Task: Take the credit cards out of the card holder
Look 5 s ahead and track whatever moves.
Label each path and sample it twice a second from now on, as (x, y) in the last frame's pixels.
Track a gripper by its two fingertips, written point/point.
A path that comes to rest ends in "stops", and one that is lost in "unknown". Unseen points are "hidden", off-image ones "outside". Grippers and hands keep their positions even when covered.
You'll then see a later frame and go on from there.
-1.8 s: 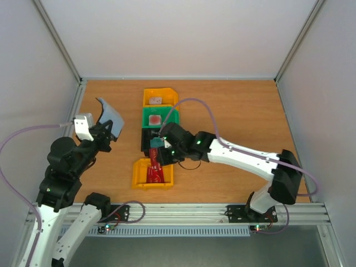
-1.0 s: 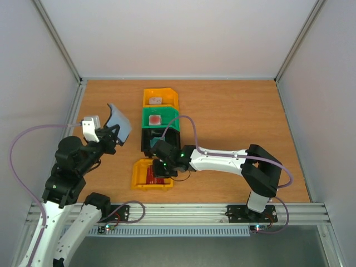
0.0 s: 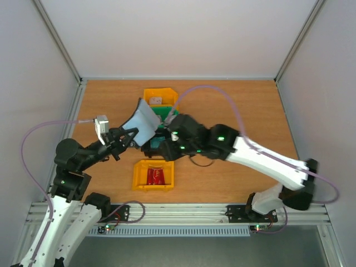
black card holder with clear sleeves: (141, 125) (155, 156) (158, 168) (157, 165) (154, 158) (153, 156) (154, 156) (156, 153) (153, 151) (148, 152) (152, 155)
robot's left gripper: (137, 128)/(137, 129) (147, 161)/(147, 162) (145, 174)/(145, 175) (148, 165)/(148, 166) (150, 153)/(150, 162) (150, 154)/(149, 168) (151, 157)/(151, 157) (149, 155)/(149, 156) (149, 157)/(149, 158) stops
robot's right gripper: (160, 153)/(169, 143) (186, 163)/(191, 141) (178, 170)/(178, 148) (170, 170)/(169, 159) (161, 159)/(162, 158) (162, 156)/(163, 155) (163, 162)/(163, 154) (189, 162)/(192, 145) (171, 157)/(172, 151) (160, 162)/(162, 148) (160, 164)/(161, 147)

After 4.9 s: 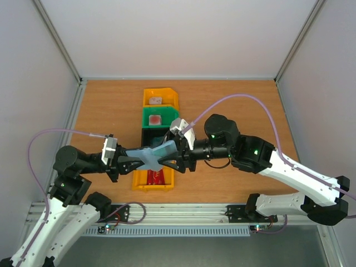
black card holder with clear sleeves: (152, 155) (149, 152) (149, 151) (150, 153) (152, 151) (155, 146) (152, 145) (153, 145) (153, 145) (153, 145) (151, 148)
robot's left gripper: (147, 159)/(147, 160) (149, 152)/(149, 153) (149, 144)/(150, 160) (150, 150)/(150, 151) (150, 146)/(151, 147) (149, 142)/(149, 143) stops
robot's right gripper: (160, 164)/(162, 146) (152, 160)/(153, 152) (154, 158)/(154, 155) (158, 168)/(159, 153) (177, 167)/(178, 149) (184, 157)/(187, 143) (157, 160)/(159, 148) (164, 157)/(168, 146) (163, 154)/(167, 143) (166, 154)/(172, 141) (162, 156)/(163, 153)

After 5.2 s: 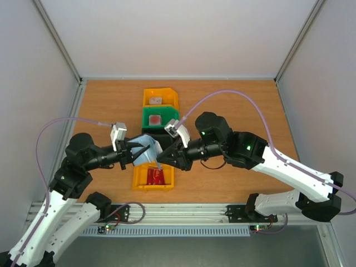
robot's right gripper: (159, 160)/(159, 158) (160, 152)/(163, 145) (158, 158)/(162, 145) (151, 156)/(158, 141) (143, 157)/(150, 140) (147, 155)/(151, 145) (154, 163)/(158, 148) (157, 162)/(161, 147) (172, 161)/(178, 144) (161, 164)/(163, 150) (166, 161)/(170, 145)

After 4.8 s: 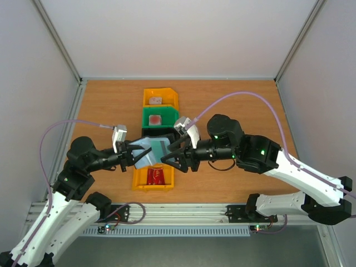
black card holder with clear sleeves: (153, 150) (153, 150) (152, 152) (152, 153) (151, 155) (151, 159) (168, 151) (166, 151) (166, 153) (168, 156) (168, 155)
robot's left gripper: (151, 148)/(151, 148) (150, 148)/(151, 148) (150, 148)/(151, 148) (150, 149)/(150, 150) (150, 151)/(151, 152) (151, 155)/(151, 156) (151, 151)/(149, 165) (152, 149)/(150, 164) (151, 156)/(150, 160) (150, 156)/(149, 161) (150, 155)/(148, 166)
robot's right gripper: (164, 162)/(167, 146) (163, 161)/(167, 147) (151, 164)/(153, 151) (155, 160)/(158, 148) (165, 160)/(174, 139) (161, 164)/(163, 150) (176, 154)/(176, 154) (173, 155)/(173, 154) (173, 156)/(173, 155) (178, 159)/(178, 158) (178, 158)/(178, 158)

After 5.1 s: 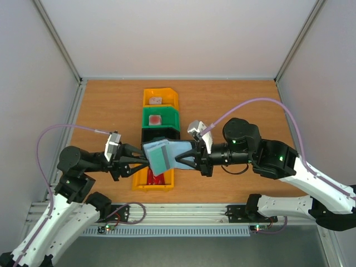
black card holder with clear sleeves: (167, 155) (166, 156) (166, 155) (165, 154) (163, 155) (158, 157) (155, 151) (152, 143) (147, 145) (149, 149) (149, 149)
robot's left gripper: (150, 156)/(149, 163) (151, 157)/(149, 168) (151, 158)/(148, 169) (152, 156)/(149, 168) (152, 157)/(150, 165) (152, 153)/(152, 160) (152, 154)/(152, 160) (144, 143)/(145, 144) (137, 146)/(138, 147) (146, 152)/(146, 152) (147, 151)/(148, 151)
robot's right gripper: (177, 158)/(177, 158) (176, 158)/(176, 157) (175, 157)/(175, 156) (171, 156)/(171, 156) (170, 156)/(170, 156) (165, 161)/(165, 160) (160, 159)/(160, 159) (181, 148)/(188, 137) (151, 157)/(156, 145) (161, 153)/(166, 142) (156, 155)/(157, 151)

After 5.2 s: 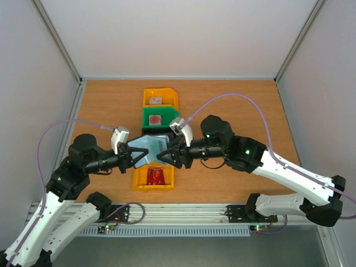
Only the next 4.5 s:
robot's left gripper: (148, 151)/(148, 151) (150, 151)/(150, 152) (150, 151)/(150, 151) (150, 151)/(151, 152) (151, 151)/(151, 152) (150, 151)/(150, 151) (152, 152)/(152, 152) (154, 150)/(154, 150) (153, 153)/(153, 153) (152, 157)/(151, 158)
robot's right gripper: (159, 159)/(161, 148) (168, 154)/(169, 151) (168, 155)/(172, 147) (163, 157)/(169, 143) (164, 156)/(169, 143) (157, 162)/(160, 150) (144, 162)/(146, 150) (162, 157)/(164, 146) (152, 163)/(153, 153) (158, 160)/(160, 148)

